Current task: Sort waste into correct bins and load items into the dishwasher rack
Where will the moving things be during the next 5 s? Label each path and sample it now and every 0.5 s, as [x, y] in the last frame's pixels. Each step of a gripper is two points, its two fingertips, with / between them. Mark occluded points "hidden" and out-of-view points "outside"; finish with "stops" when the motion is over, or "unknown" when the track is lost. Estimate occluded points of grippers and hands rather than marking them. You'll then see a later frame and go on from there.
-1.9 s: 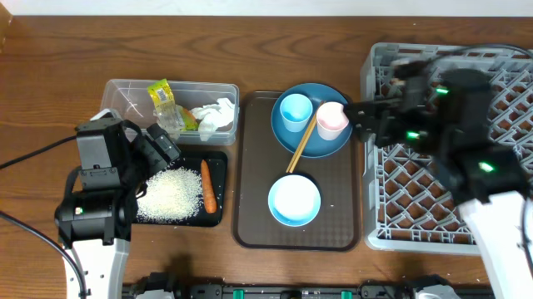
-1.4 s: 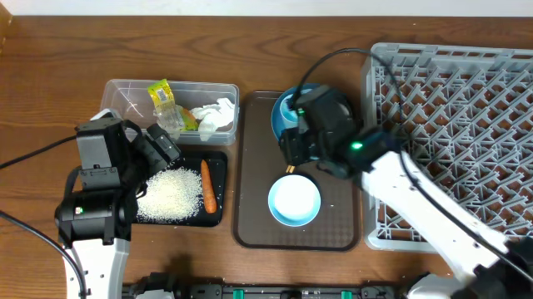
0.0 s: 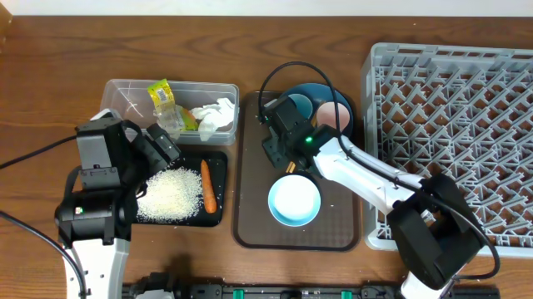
wooden chopstick: [304, 138] [298, 142] [297, 142] [296, 143] stops
light blue cup: [297, 112] [291, 115] [290, 116] stops
pink cup: [332, 120] [326, 125] [325, 126] [323, 127] [322, 127] [322, 127] [322, 127] hidden [322, 127] stops
dark blue plate: [312, 120] [306, 125] stops
robot's right gripper: [269, 147]/[283, 138] [260, 157]/[273, 148] [259, 159]/[273, 149] [266, 162]/[281, 151] [264, 164]/[280, 153] [263, 171]/[278, 160] [277, 188]/[293, 176] [290, 165]/[311, 154] [307, 154]/[345, 141] [308, 163]/[315, 163] [302, 170]/[318, 172]

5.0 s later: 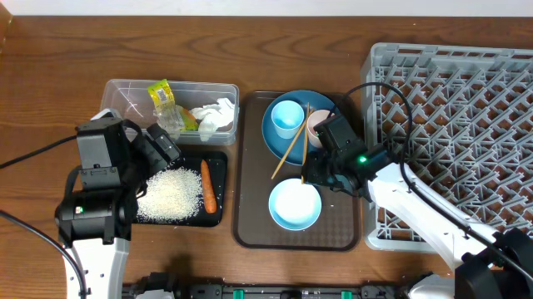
wooden chopstick: [306, 143] [306, 143] [306, 143] [306, 142] [305, 138] [301, 129] [301, 119] [270, 128] [238, 154] [225, 162] [229, 150]
robot's right gripper: [302, 170]/[318, 173] [301, 165]/[316, 167] [298, 165]/[312, 168] [302, 167]/[307, 168] [304, 167]/[304, 168] [298, 161]/[298, 161] [305, 157]/[306, 158] [289, 166]/[290, 165] [270, 185]/[270, 184] [260, 184]/[260, 183] [264, 172]/[264, 172]

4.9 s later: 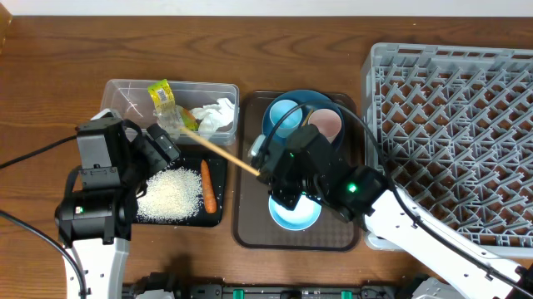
wooden chopstick: [223, 154] [265, 125] [279, 120] [308, 119] [361, 123] [389, 137] [382, 152] hidden hidden hidden hidden
robot's right gripper: [261, 176]/[262, 175] [281, 162]/[282, 162] [283, 159]/[284, 159] [314, 154]/[315, 154] [400, 164]/[401, 164] [391, 161]/[392, 161] [379, 164]/[393, 164] [382, 144]/[398, 144] [297, 129]/[308, 130] [274, 154]/[287, 157] [274, 160]/[286, 163]

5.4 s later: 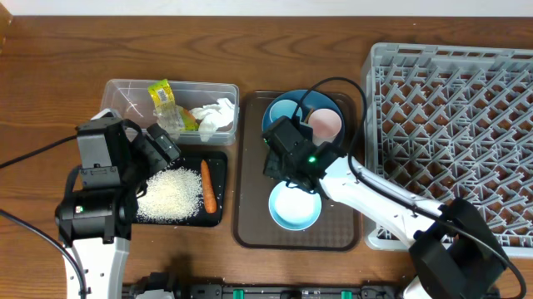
light blue cup: [285, 118] [285, 118] [286, 118] [290, 116] [288, 117] [287, 118] [287, 118] [287, 118] [287, 118] [282, 111] [283, 104]
robot's right gripper: [270, 163]/[282, 167] [270, 168]/[282, 171] [271, 167]/[279, 170] [277, 169]/[277, 169] [276, 164]/[276, 165] [263, 156]/[282, 166] [263, 154]/[278, 166] [261, 156]/[276, 167] [264, 168]/[268, 171] stops

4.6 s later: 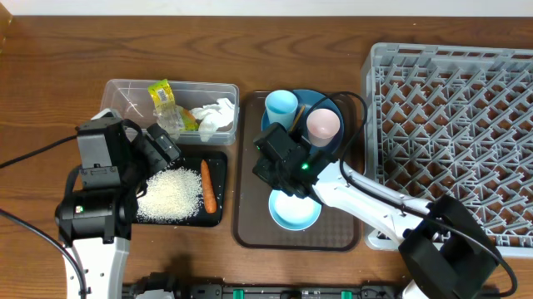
wooden chopstick: [286, 142] [288, 134] [293, 126] [332, 131] [376, 139] [392, 146] [394, 143] [389, 139] [386, 139] [386, 142] [386, 151]
light blue cup: [281, 110] [285, 108] [293, 131] [295, 136] stops
robot's right gripper: [264, 171]/[264, 171] [268, 166]/[268, 166] [280, 169]/[280, 169] [357, 177]/[357, 177] [387, 185]/[387, 185] [395, 188]/[395, 188] [393, 186]/[393, 186] [391, 180]/[391, 180] [390, 182]/[390, 182] [387, 185]/[387, 185] [380, 185]/[394, 185]

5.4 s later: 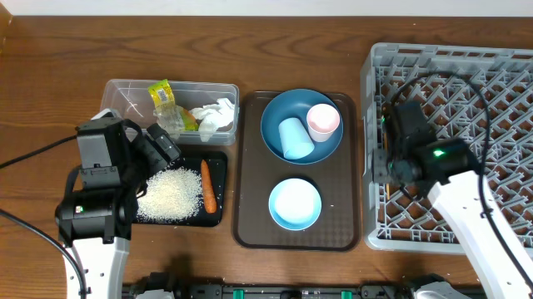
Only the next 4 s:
pink cup: [323, 122] [323, 122] [323, 122] [323, 122] [323, 122] [323, 122] [320, 120] [316, 117] [312, 114]
robot's left gripper: [127, 156]/[165, 132] [125, 148]/[163, 124] [177, 139]/[205, 131] [253, 137]/[281, 144] [272, 144]/[297, 159] [280, 143]/[302, 156] [285, 143]/[290, 146] [285, 143]/[286, 143] [272, 143]/[273, 144]
robot's right gripper: [381, 164]/[399, 164] [375, 156]/[398, 155] [385, 156]/[411, 157] [399, 158]/[426, 163] stops

